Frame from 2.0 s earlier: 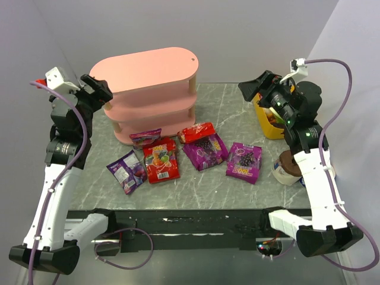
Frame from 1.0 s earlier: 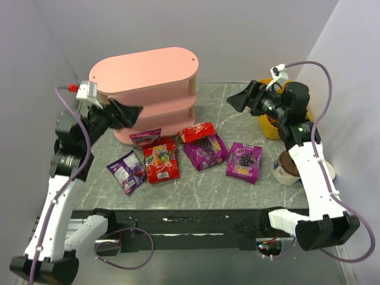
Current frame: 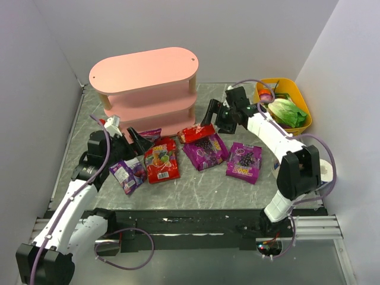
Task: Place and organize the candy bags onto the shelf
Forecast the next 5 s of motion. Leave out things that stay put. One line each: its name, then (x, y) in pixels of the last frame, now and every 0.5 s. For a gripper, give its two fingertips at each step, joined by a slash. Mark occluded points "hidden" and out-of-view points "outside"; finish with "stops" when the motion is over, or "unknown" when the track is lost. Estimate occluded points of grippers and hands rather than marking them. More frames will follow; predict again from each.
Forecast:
red fruit candy bag: (197, 132) (198, 136) (202, 146) (204, 152) (207, 152) (208, 152) (210, 151) (210, 144) (200, 99) (175, 56) (171, 53)
magenta grape candy bag: (205, 151) (206, 155) (208, 167) (208, 171) stops
robot's left gripper: (139, 148)/(153, 143) (147, 149)/(160, 144) (162, 154)/(173, 148) (179, 158)/(191, 150) (188, 155)/(199, 146) (195, 154)/(202, 148) (201, 150)/(204, 149) (203, 147)/(205, 147) (195, 89)/(197, 90) (166, 55)/(168, 54) (161, 55)/(166, 53)
robot's right gripper: (202, 125)/(218, 131) (201, 128)/(213, 133) (212, 147)/(212, 147) (211, 156)/(224, 160) (214, 160)/(225, 163) (216, 160)/(227, 162) (222, 157)/(238, 161) (232, 141)/(248, 147) (233, 136)/(249, 142) (232, 135)/(248, 141) (231, 133)/(247, 140)

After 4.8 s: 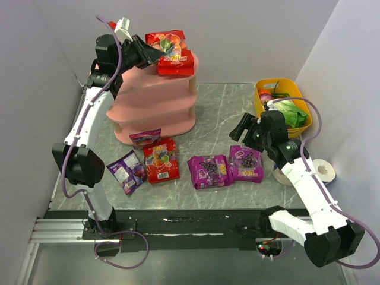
robot's left gripper: (163, 54)/(164, 53) (156, 57)/(167, 53) (140, 44)/(155, 40) (145, 37)/(155, 34) (152, 50)/(161, 46) (153, 46)/(163, 42) (130, 44)/(147, 41) (121, 122)/(138, 117) (133, 160)/(146, 151) (142, 162)/(152, 154) (151, 163)/(153, 161)
robot's right gripper: (231, 134)/(247, 141) (231, 133)/(247, 140) (231, 133)/(246, 140) (230, 134)/(245, 142) (230, 135)/(244, 142) (229, 135)/(244, 142) (222, 132)/(238, 138) (194, 144)/(209, 144) (176, 149)/(189, 149) (174, 151)/(185, 151) (175, 152)/(187, 153)

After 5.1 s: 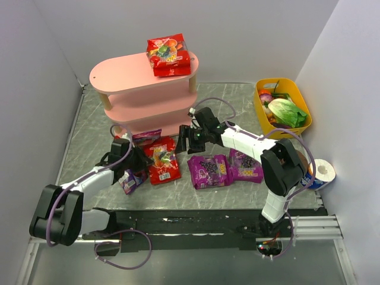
red candy bag with barcode: (161, 160) (161, 162) (165, 157) (164, 134) (155, 99) (136, 66) (121, 63) (125, 68) (123, 67) (124, 61) (125, 59)
purple and white candy bag: (145, 138) (146, 140) (149, 153) stops
robot's left gripper: (152, 162)/(153, 162) (154, 160)/(154, 160) (160, 155)/(160, 155) (158, 130)/(158, 130) (151, 97)/(151, 97) (132, 60)/(132, 60) (113, 52)/(113, 52) (115, 64)/(116, 64) (114, 70)/(114, 70) (115, 64)/(115, 64) (112, 61)/(115, 58)
robot's right gripper: (175, 152)/(187, 153) (178, 150)/(191, 150) (190, 136)/(203, 139) (200, 133)/(214, 137) (205, 133)/(218, 137) (209, 130)/(222, 136) (213, 128)/(226, 134) stops

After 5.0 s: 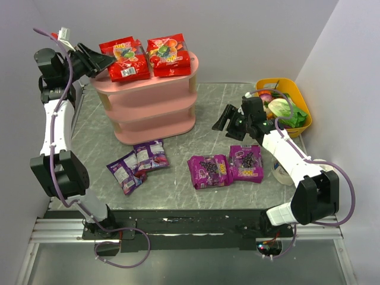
robot's left gripper: (112, 61)/(115, 58) (104, 56)/(111, 52) (103, 66)/(109, 61) (109, 77)/(114, 74) (109, 78)/(109, 78) (102, 80)/(111, 74) (87, 91)/(102, 81) (96, 145)/(108, 129) (120, 160)/(127, 147) (127, 162)/(134, 150) (133, 166)/(141, 154)
robot's right gripper: (213, 128)/(226, 134) (213, 128)/(226, 134) (214, 130)/(226, 137) (214, 130)/(226, 137) (214, 132)/(226, 139) (214, 132)/(226, 139) (209, 134)/(224, 140) (190, 142)/(204, 146) (166, 152)/(177, 155) (160, 158)/(170, 162) (162, 162)/(162, 162)

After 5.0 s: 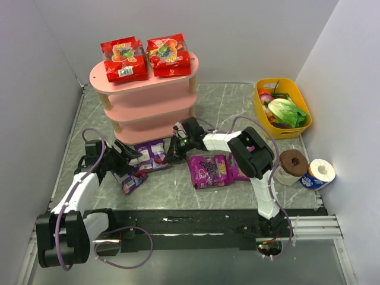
purple and white candy bag: (152, 156) (157, 157) (161, 160) (162, 160) (162, 159) (168, 160) (172, 160) (169, 152) (165, 140) (166, 118) (168, 105)
purple and white candy bag: (127, 172) (130, 172) (134, 171) stops
robot's left gripper: (133, 167)/(141, 154) (142, 171)/(150, 159) (146, 164)/(153, 153) (148, 164)/(154, 151) (155, 167)/(161, 153) (159, 166)/(162, 155) (165, 163)/(166, 160) (163, 152)/(163, 152) (159, 140)/(159, 140) (159, 119)/(159, 119) (162, 103)/(162, 103)
robot's right gripper: (163, 163)/(163, 163) (167, 162)/(167, 162) (173, 164)/(173, 164) (174, 164)/(174, 164) (172, 157)/(172, 157) (179, 163)/(179, 163) (182, 167)/(184, 169) (183, 152)/(195, 155) (195, 139)/(208, 143) (199, 137)/(212, 140) (189, 127)/(199, 133)

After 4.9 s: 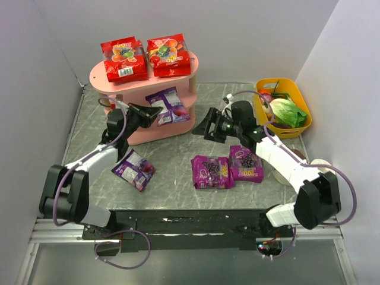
purple and white candy bag: (168, 106) (168, 100) (170, 96) (171, 95) (168, 100) (169, 100) (173, 97) stops
robot's left gripper: (161, 108)/(161, 108) (164, 99)/(164, 98) (164, 93)/(164, 92) (166, 94)/(167, 91) (164, 105)/(166, 97) (160, 115)/(163, 104) (142, 132)/(149, 120) (127, 148)/(137, 134) (121, 157)/(131, 141) (123, 175)/(134, 158) (127, 184)/(137, 169)
robot's right gripper: (193, 131)/(204, 137) (180, 111)/(188, 118) (179, 101)/(182, 104) (182, 103)/(182, 103) (179, 108)/(179, 108) (181, 109)/(181, 109) (184, 105)/(184, 105) (179, 105)/(182, 110) (183, 105)/(193, 113) (168, 151)/(180, 150) (153, 169)/(162, 164)

